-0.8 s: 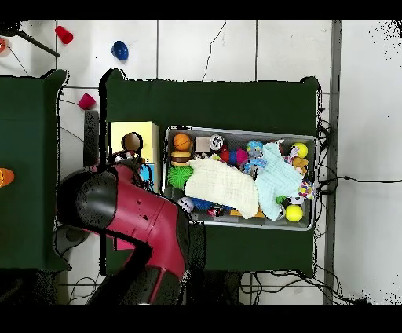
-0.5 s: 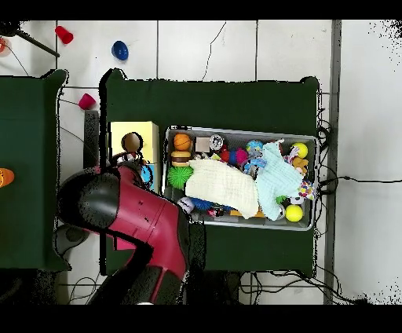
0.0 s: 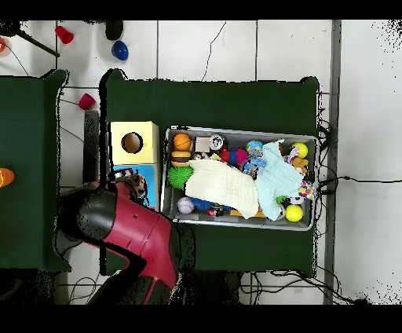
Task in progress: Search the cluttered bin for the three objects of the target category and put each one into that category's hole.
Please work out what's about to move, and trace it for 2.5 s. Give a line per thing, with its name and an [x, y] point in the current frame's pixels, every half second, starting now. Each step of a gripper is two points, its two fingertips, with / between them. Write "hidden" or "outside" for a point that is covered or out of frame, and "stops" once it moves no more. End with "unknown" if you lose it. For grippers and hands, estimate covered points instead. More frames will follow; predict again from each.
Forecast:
robot gripper: [142, 185]/[131, 185] [141, 189]/[129, 187] [140, 210]/[129, 207] [141, 224]/[129, 221] [145, 228]/[133, 226] [147, 229]/[136, 227]

